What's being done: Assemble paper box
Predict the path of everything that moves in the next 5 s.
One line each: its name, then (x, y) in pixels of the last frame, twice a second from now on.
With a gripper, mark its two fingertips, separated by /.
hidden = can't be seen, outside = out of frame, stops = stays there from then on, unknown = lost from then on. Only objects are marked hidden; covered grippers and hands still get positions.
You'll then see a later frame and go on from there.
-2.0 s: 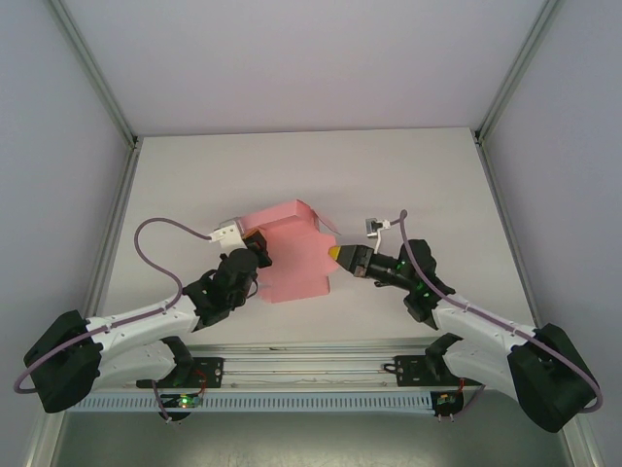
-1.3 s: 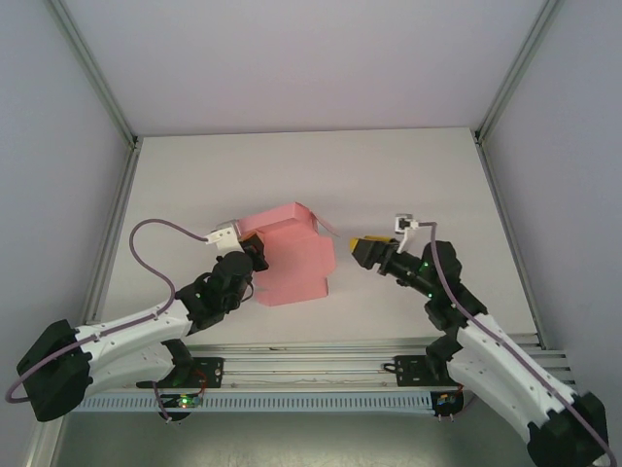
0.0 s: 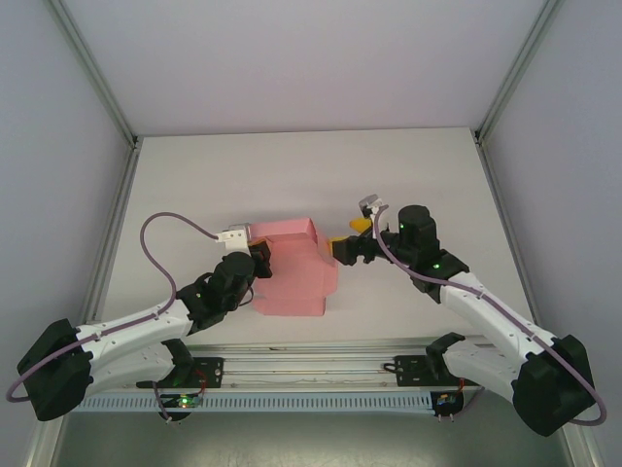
pink paper box: (292, 267) (290, 269) (289, 271) (290, 270) (294, 270) (297, 264) (301, 252) (304, 249) (298, 253) (292, 257) (295, 264)
robot's left gripper: (264, 240)/(265, 240) (264, 241)/(265, 241) (265, 242)/(265, 242) (265, 243)/(266, 242) (269, 244)/(270, 244) (272, 245)/(273, 245) (269, 235)/(270, 234) (270, 236)/(271, 235) (263, 243)/(264, 242) (258, 239)/(259, 239) (281, 239)/(282, 239)
robot's right gripper: (328, 240)/(348, 224) (319, 245)/(337, 227) (318, 249)/(335, 230) (318, 254)/(333, 235) (315, 254)/(330, 233) (318, 230)/(321, 227) (327, 208)/(327, 208) (326, 203)/(327, 203) (312, 223)/(319, 219) (321, 226)/(351, 208) (357, 224)/(391, 218)

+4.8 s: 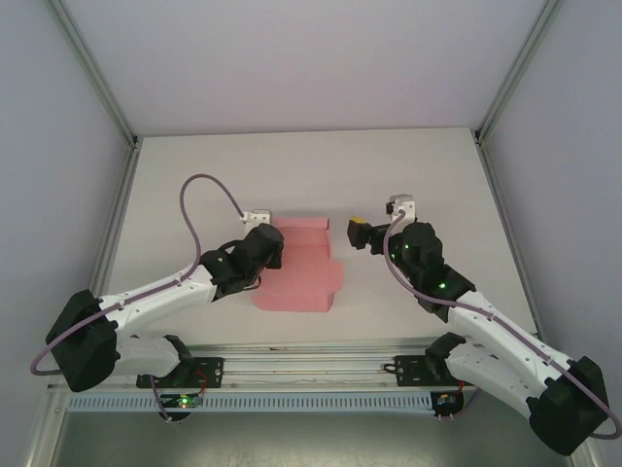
pink paper box: (295, 266) (295, 262) (295, 259) (294, 255) (293, 253) (293, 253) (293, 252) (292, 252) (290, 251) (288, 252) (303, 234)
robot's left gripper: (270, 238)/(271, 238) (288, 240)/(289, 241) (294, 235)/(294, 235) (297, 232)/(297, 233) (295, 232)/(295, 233) (299, 226)/(299, 237) (305, 196)/(312, 229) (272, 163)/(308, 184) (222, 220)/(262, 223) (223, 226)/(263, 228) (231, 226)/(270, 228)
robot's right gripper: (353, 217)/(386, 211) (364, 228)/(397, 222) (371, 231)/(406, 226) (375, 233)/(410, 229) (377, 233)/(413, 230) (379, 233)/(414, 231) (378, 233)/(413, 231) (347, 243)/(377, 232) (297, 235)/(319, 217) (298, 245)/(307, 237) (326, 239)/(328, 238)

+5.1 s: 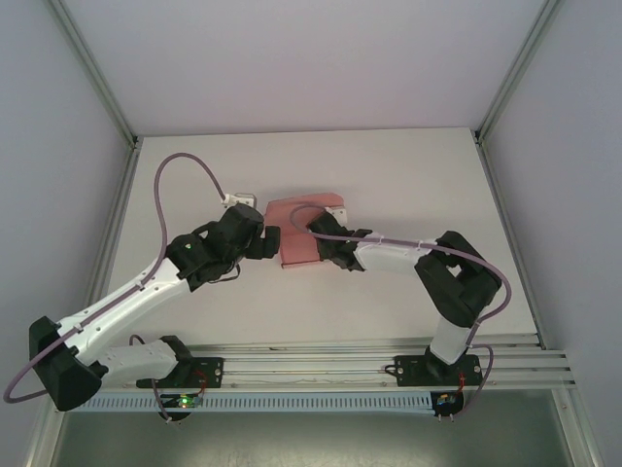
pink paper box: (307, 230) (314, 233) (316, 234) (316, 234) (316, 234) (316, 234) (315, 230) (315, 224) (314, 218) (314, 222) (314, 228)
robot's left gripper: (233, 227)/(272, 229) (237, 226)/(276, 228) (241, 223)/(279, 229) (265, 202)/(294, 222) (279, 195)/(300, 219) (283, 204)/(295, 222) (288, 216)/(288, 216) (289, 211)/(290, 211) (289, 198)/(290, 198) (288, 202)/(289, 202) (289, 211)/(290, 211)
robot's right gripper: (331, 240)/(333, 240) (339, 249)/(343, 250) (332, 243)/(347, 244) (341, 218)/(373, 202) (346, 222)/(370, 201) (344, 222)/(358, 210) (348, 217)/(349, 217) (350, 214)/(350, 214) (341, 207)/(342, 207) (337, 207)/(337, 207) (339, 213)/(339, 213)

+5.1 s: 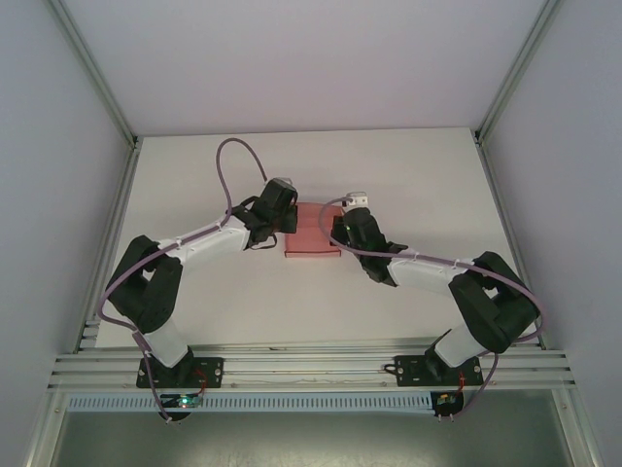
pink paper box: (314, 230) (314, 237) (315, 245) (314, 249) (313, 248) (313, 248) (313, 248) (313, 248) (312, 251) stops
robot's left gripper: (288, 211)/(289, 211) (288, 218)/(288, 218) (286, 226)/(287, 226) (285, 242)/(302, 245) (264, 236)/(299, 238) (261, 220)/(295, 213) (275, 236)/(302, 229) (282, 237)/(302, 231) (282, 241)/(300, 235) stops
robot's right gripper: (338, 216)/(338, 216) (336, 222)/(337, 222) (335, 234)/(335, 234) (341, 240)/(341, 240) (341, 241)/(341, 241) (340, 240)/(340, 240) (338, 252)/(341, 252) (333, 261)/(346, 258) (321, 288)/(348, 271) (332, 253)/(363, 248) (324, 250)/(348, 252)

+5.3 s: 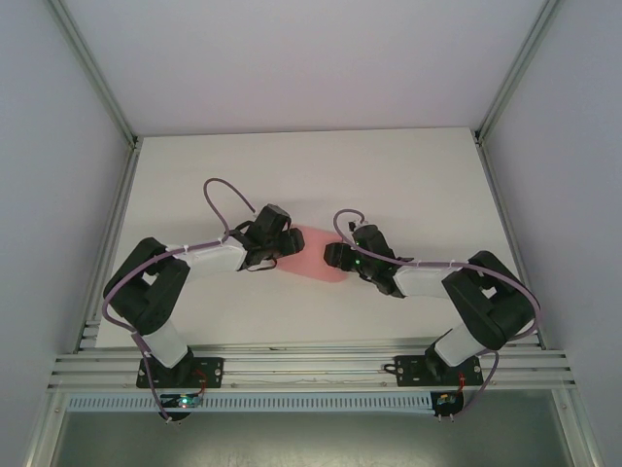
robot's left gripper: (283, 243)/(301, 238) (273, 244)/(298, 239) (284, 244)/(294, 241) (281, 246)/(285, 244) (280, 247)/(282, 245) (283, 246)/(284, 245) (278, 237)/(290, 229) (251, 210)/(278, 210) (289, 236)/(314, 267) (300, 248)/(312, 282) (300, 242)/(311, 271)
robot's right gripper: (327, 250)/(341, 252) (328, 246)/(336, 246) (326, 245)/(336, 245) (323, 242)/(343, 243) (320, 249)/(338, 255) (317, 244)/(326, 249) (320, 239)/(326, 242) (327, 237)/(332, 241) (329, 238)/(334, 244) (330, 245)/(334, 254) (328, 250)/(332, 260)

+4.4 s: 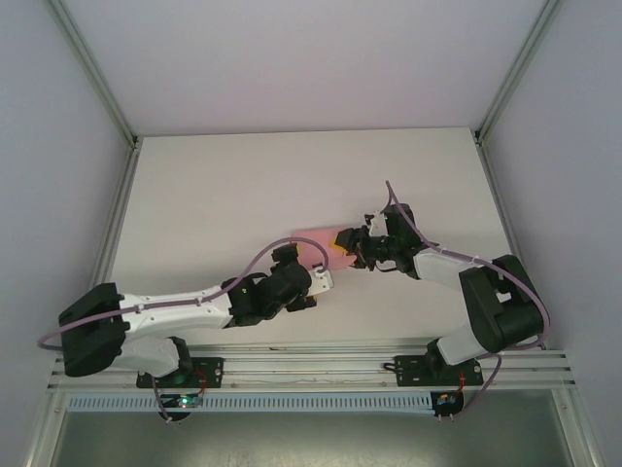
pink paper box: (321, 250) (320, 253) (319, 256) (316, 259) (312, 262) (306, 267) stops
robot's left gripper: (301, 250)/(314, 285) (299, 241)/(311, 272) (304, 247)/(311, 270) (307, 251)/(312, 266) (307, 250)/(312, 265) (297, 261)/(301, 276) (294, 264)/(296, 279) (299, 261)/(300, 276) stops
robot's right gripper: (331, 243)/(336, 252) (327, 249)/(331, 260) (329, 250)/(333, 262) (326, 240)/(336, 267) (345, 224)/(354, 247) (366, 223)/(382, 231) (342, 249)/(359, 235) (338, 257)/(354, 242) (336, 253)/(346, 243) (337, 254)/(340, 251) (335, 252)/(335, 252)

